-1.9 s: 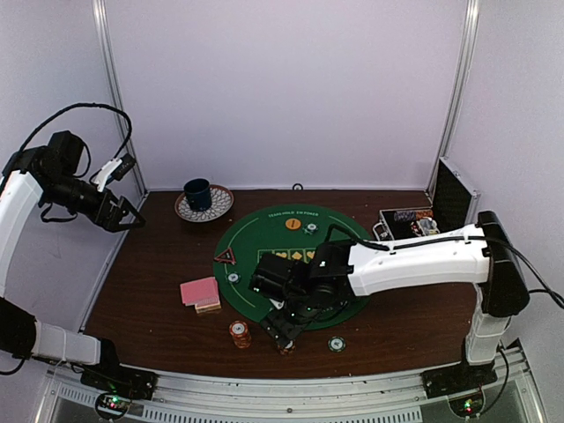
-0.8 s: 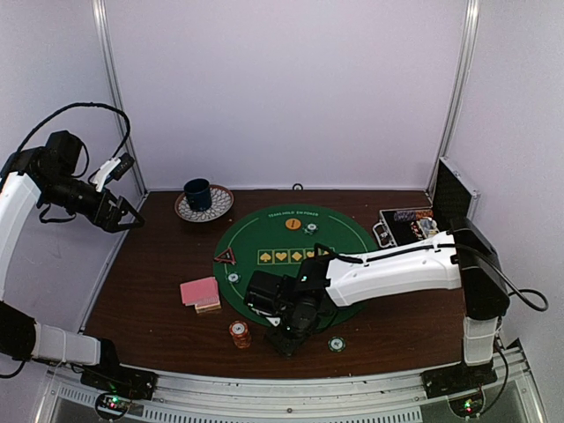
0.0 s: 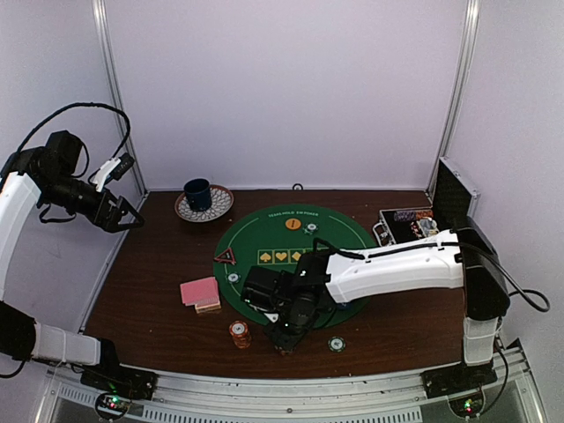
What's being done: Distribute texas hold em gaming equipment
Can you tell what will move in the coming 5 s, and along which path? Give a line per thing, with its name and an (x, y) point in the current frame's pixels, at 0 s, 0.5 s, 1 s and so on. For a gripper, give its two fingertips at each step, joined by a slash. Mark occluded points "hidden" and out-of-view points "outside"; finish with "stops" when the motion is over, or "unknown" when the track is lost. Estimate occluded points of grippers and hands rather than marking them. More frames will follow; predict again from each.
black poker chip stack: (285, 345) (285, 345) (285, 345) (285, 345) hidden hidden hidden hidden hidden hidden (327, 234)
robot's right gripper: (281, 342)/(287, 335) (293, 296)/(293, 296) (310, 241)/(310, 241) (280, 319)/(305, 296) (270, 350)/(295, 322) (271, 352)/(290, 331) (277, 352)/(290, 336) (279, 350)/(289, 338) (278, 334)/(289, 321) (304, 245)/(318, 239) (321, 234)/(332, 229)

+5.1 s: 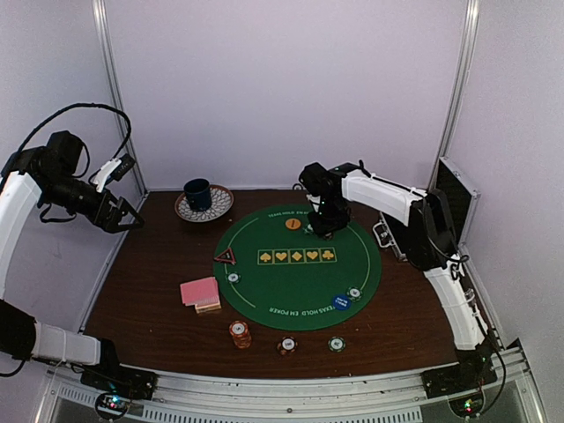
robot's right gripper: (322, 235)/(334, 230) (324, 235)/(335, 231) (317, 236)/(338, 230) (310, 234)/(333, 227) (284, 268)/(314, 249) (271, 341)/(300, 313) (276, 358)/(297, 335) (279, 358)/(294, 341) (283, 353)/(294, 341) (277, 339)/(288, 326) (253, 292)/(265, 282)

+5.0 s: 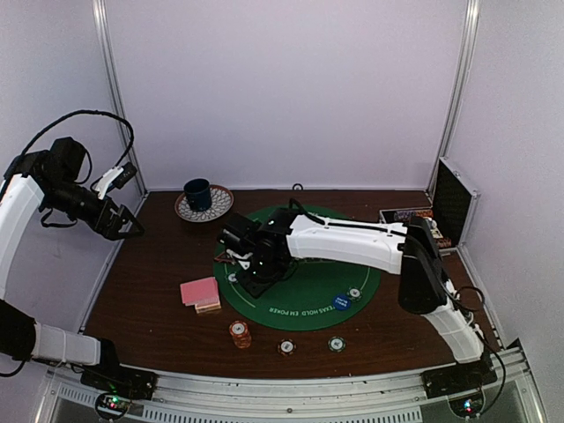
robot's right gripper: (252, 291)/(264, 281) (250, 289)/(261, 281) (241, 292)/(258, 281) (243, 287)/(263, 274) (270, 324)/(295, 298) (267, 349)/(294, 321) (277, 355)/(297, 333) (277, 354)/(294, 336) (280, 353)/(291, 342) (285, 353)/(296, 341) (298, 322)/(310, 312)

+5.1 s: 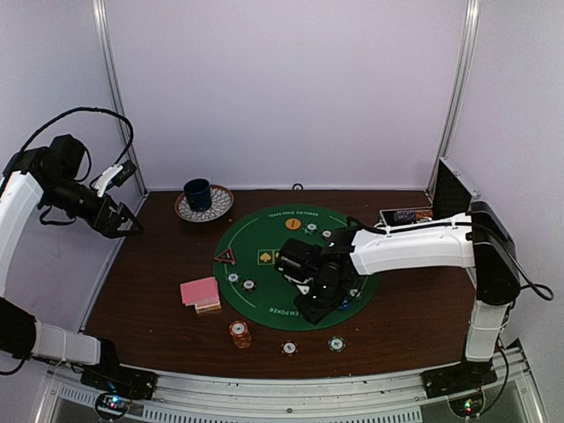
red poker chip stack: (239, 330) (239, 330) (239, 330) (239, 330) hidden hidden hidden hidden hidden hidden (305, 234)
robot's left gripper: (127, 219)/(143, 231) (126, 217)/(142, 228) (126, 217)/(142, 228) (130, 231)/(147, 241) (134, 242)/(151, 251) stops
robot's right gripper: (307, 319)/(319, 310) (318, 319)/(330, 311) (315, 320)/(334, 306) (244, 324)/(271, 299) (229, 347)/(254, 316) (229, 339)/(250, 314) (231, 339)/(248, 319) (234, 336)/(244, 323) (232, 326)/(243, 314) (278, 249)/(291, 241) (301, 235)/(313, 230)

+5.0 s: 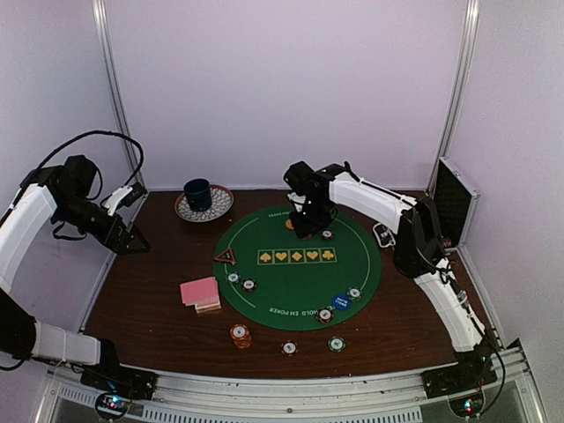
red poker chip stack: (240, 333) (240, 333) (240, 333) (240, 333) hidden hidden hidden hidden hidden hidden (258, 302)
robot's right gripper: (300, 236)/(312, 231) (294, 240)/(305, 236) (290, 240)/(309, 234) (278, 235)/(298, 228) (237, 294)/(264, 271) (230, 344)/(254, 315) (229, 343)/(247, 320) (233, 337)/(244, 324) (230, 328)/(240, 316) (245, 290)/(257, 281) (251, 302)/(262, 293)

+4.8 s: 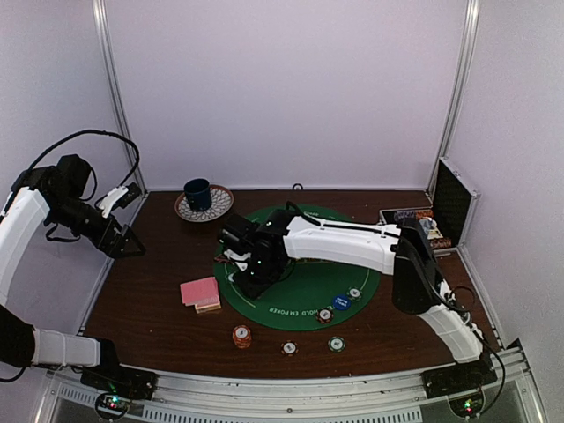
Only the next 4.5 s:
robot's right gripper: (248, 294)/(259, 285) (251, 305)/(262, 296) (249, 305)/(264, 293) (248, 299)/(266, 285) (224, 332)/(246, 307) (232, 343)/(252, 318) (236, 342)/(250, 323) (238, 339)/(248, 327) (237, 337)/(247, 325) (249, 323)/(259, 311)

